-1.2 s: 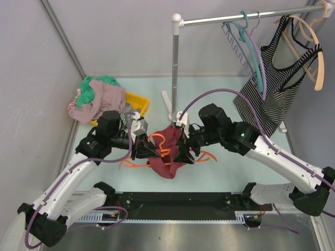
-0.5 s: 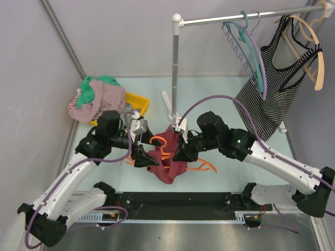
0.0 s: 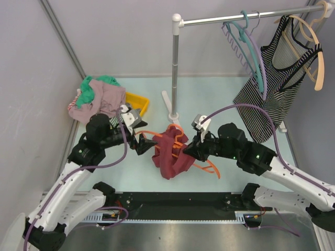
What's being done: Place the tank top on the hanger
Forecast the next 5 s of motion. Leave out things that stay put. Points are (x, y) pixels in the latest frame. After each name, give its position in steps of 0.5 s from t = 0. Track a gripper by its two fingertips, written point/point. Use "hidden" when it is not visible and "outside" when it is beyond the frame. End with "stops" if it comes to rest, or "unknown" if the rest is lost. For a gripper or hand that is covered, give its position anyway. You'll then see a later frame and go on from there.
maroon tank top: (173, 153) (189, 140) (208, 121) (210, 87) (200, 80) (191, 80) (187, 80) stops
orange plastic hanger: (178, 150) (208, 129) (226, 97) (221, 66) (208, 54) (197, 48) (190, 51) stops
robot's left gripper: (148, 124)/(157, 141) (127, 114)/(144, 124) (126, 113)/(143, 123) (126, 113)/(143, 123) (126, 113)/(143, 124) (126, 113)/(143, 124) (126, 113)/(143, 124) (126, 113)/(143, 124) (126, 113)/(143, 124) (121, 113)/(139, 121) (102, 112)/(122, 115)
robot's right gripper: (184, 150)/(185, 149) (210, 129)/(212, 128) (230, 96)/(232, 95) (223, 66)/(225, 66) (204, 55)/(206, 54) (200, 45)/(202, 45) (191, 50)/(193, 50) (188, 53)/(190, 53) (186, 54)/(208, 46) (195, 93)/(216, 82) (224, 109)/(246, 106)

